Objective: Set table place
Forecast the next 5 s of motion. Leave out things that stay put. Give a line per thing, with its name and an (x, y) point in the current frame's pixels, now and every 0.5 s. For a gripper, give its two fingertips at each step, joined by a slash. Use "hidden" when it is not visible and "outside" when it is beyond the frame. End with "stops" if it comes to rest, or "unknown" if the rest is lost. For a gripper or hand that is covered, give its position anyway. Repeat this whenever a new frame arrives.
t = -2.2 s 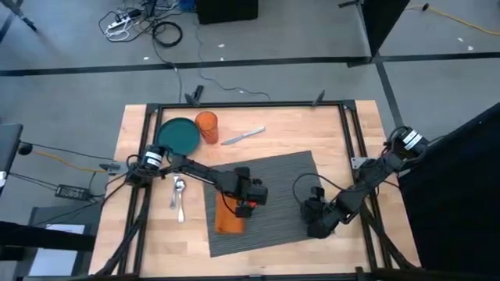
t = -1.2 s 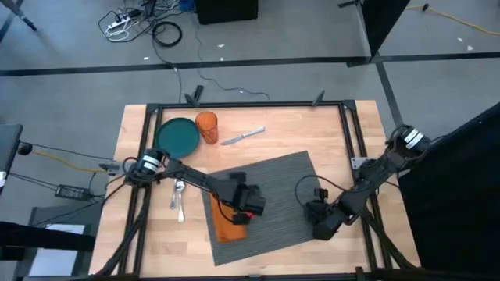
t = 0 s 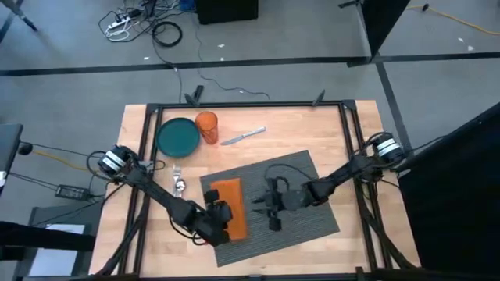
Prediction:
left gripper: (223, 205)/(230, 210) (220, 203)/(227, 209) (222, 205)/(229, 210) (232, 203)/(239, 211) (245, 193)/(249, 202) (251, 191)/(252, 200) (251, 197)/(252, 206) (251, 203)/(252, 212) (250, 203)/(249, 212) (247, 200)/(246, 209) (234, 192)/(239, 198)
right gripper: (252, 201)/(252, 211) (242, 201)/(243, 209) (242, 210)/(243, 219) (249, 219)/(252, 227) (275, 208)/(277, 216) (291, 197)/(293, 206) (294, 194)/(296, 203) (298, 191)/(300, 200) (300, 193)/(302, 202) (303, 199)/(303, 207) (304, 200)/(303, 209)

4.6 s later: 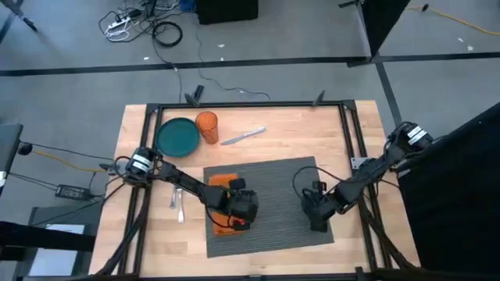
silver fork: (175, 187) (175, 187) (175, 187) (175, 187) (175, 185) (175, 184) (179, 184) (201, 192) (222, 199) (225, 202) (223, 204)
left gripper: (246, 200)/(245, 208) (230, 190)/(237, 195) (199, 188)/(208, 193) (173, 187)/(183, 191) (173, 187)/(181, 189) (173, 186)/(178, 188) (178, 187)/(181, 188) (199, 193)/(202, 194) (220, 199)/(224, 200) (224, 202)/(227, 204) (221, 205)/(225, 206)
right gripper: (303, 200)/(303, 208) (305, 201)/(303, 209) (283, 206)/(282, 214) (265, 210)/(265, 219) stops

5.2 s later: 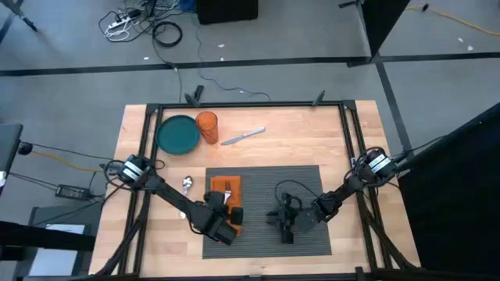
silver spoon: (185, 197) (185, 197) (185, 197) hidden (185, 197) (185, 197) (186, 195) (202, 196) (236, 199) (252, 203) (255, 205)
left gripper: (222, 206)/(226, 208) (219, 200)/(225, 204) (215, 193)/(224, 201) (190, 188)/(200, 196) (180, 191)/(192, 196) (183, 195)/(188, 197) (186, 192)/(190, 193) (205, 192)/(207, 194) (243, 197)/(245, 199) (262, 201)/(262, 204) (265, 204)/(265, 206)
right gripper: (266, 214)/(266, 222) (270, 211)/(271, 220) (275, 208)/(276, 217) (293, 193)/(292, 202) (298, 189)/(295, 197) (300, 191)/(297, 199) (299, 193)/(297, 201) (298, 195)/(297, 204) (287, 197)/(287, 206) (271, 193)/(272, 204) (265, 194)/(266, 202)

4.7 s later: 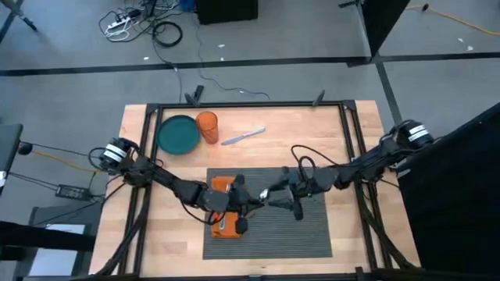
silver spoon: (255, 205) (255, 205) (280, 205) (304, 206) (322, 201) (323, 198) (317, 202) (314, 201) stops
left gripper: (264, 204)/(264, 206) (265, 204)/(265, 205) (265, 201)/(265, 206) (264, 198)/(265, 207) (267, 189)/(269, 201) (270, 189)/(271, 200) (269, 196)/(270, 207) (269, 196)/(270, 207) (268, 200)/(270, 209) (273, 200)/(274, 210) (273, 201)/(274, 211)
right gripper: (266, 190)/(268, 203) (263, 197)/(264, 201) (281, 199)/(282, 203) (298, 201)/(299, 205) (313, 195)/(315, 198) (316, 189)/(319, 190) (310, 192)/(315, 191) (304, 191)/(313, 189) (302, 193)/(307, 200) (307, 195)/(305, 204) (314, 196)/(309, 202)

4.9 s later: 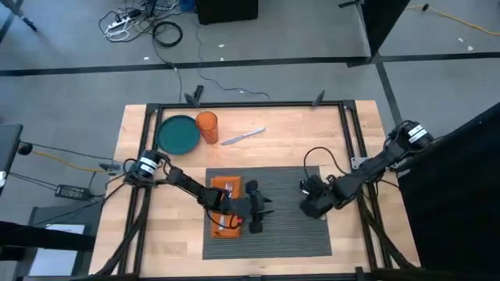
left gripper: (273, 201)/(274, 211) (273, 201)/(274, 211) (273, 201)/(274, 211) (273, 200)/(274, 210) (272, 197)/(272, 207) (271, 197)/(272, 208) (271, 197)/(272, 208) (271, 197)/(272, 208) (268, 200)/(268, 210) (260, 207)/(260, 217) (253, 212)/(253, 222)
right gripper: (313, 196)/(309, 202) (315, 198)/(311, 202) (317, 200)/(313, 203) (319, 201)/(315, 203) (321, 201)/(317, 203) (321, 201)/(316, 203) (322, 204)/(314, 208) (321, 213)/(314, 218) (316, 214)/(310, 220) (308, 216)/(305, 224) (300, 218)/(300, 227)

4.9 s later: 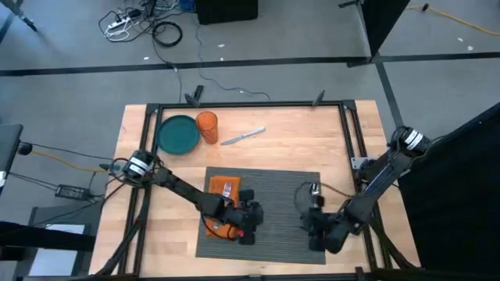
silver spoon: (315, 205) (314, 200) (312, 196) (311, 191) (312, 193) stops
silver table knife: (243, 136) (243, 136) (243, 136) (243, 136) (243, 136) (243, 136) (243, 136) (243, 136) (244, 137) (246, 139) (247, 147)
left gripper: (253, 212)/(253, 222) (253, 212)/(253, 221) (253, 212)/(253, 221) (252, 212)/(252, 221) (253, 209)/(253, 218) (253, 206)/(253, 215) (250, 189)/(251, 198) (242, 151)/(245, 159) (241, 137)/(243, 143) (244, 138)/(246, 142) (246, 146)/(247, 149)
right gripper: (301, 218)/(300, 227) (298, 218)/(299, 226) (296, 217)/(297, 226) (294, 217)/(296, 225) (295, 214)/(297, 222) (297, 212)/(297, 220) (295, 203)/(295, 212) (289, 186)/(288, 194) (286, 178)/(285, 188) stops

